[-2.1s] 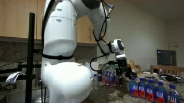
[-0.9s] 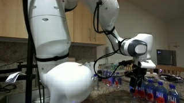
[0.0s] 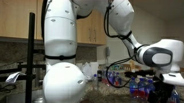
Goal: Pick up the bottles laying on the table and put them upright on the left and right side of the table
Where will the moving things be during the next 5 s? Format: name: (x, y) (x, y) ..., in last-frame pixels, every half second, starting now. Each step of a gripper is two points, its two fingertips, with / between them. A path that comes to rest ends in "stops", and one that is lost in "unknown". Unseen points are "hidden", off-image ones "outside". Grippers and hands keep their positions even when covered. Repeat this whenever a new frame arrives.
clear water bottle with blue cap: hidden hidden hidden hidden hidden hidden (155, 101) (153, 98) (152, 96) (151, 96) (152, 100)
gripper: outside outside outside outside outside outside outside (151, 93)/(160, 93) (151, 94)/(161, 95) (152, 92)/(162, 95) (153, 98)/(163, 100)

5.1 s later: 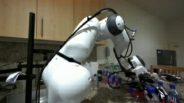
gripper: (153, 99)/(163, 101) outside outside (152, 101)/outside (151, 100)/outside (150, 98)/(169, 102) (149, 93)/(167, 98) (144, 87)/(161, 91) (141, 81)/(154, 81) (150, 82)/(159, 81) (160, 91)/(163, 86)

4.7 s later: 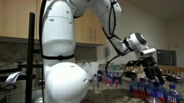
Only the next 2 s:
gripper: (157, 86)/(163, 84) (157, 92)/(158, 87) (144, 91)/(142, 85) (135, 90)/(133, 84) (132, 88)/(129, 83)

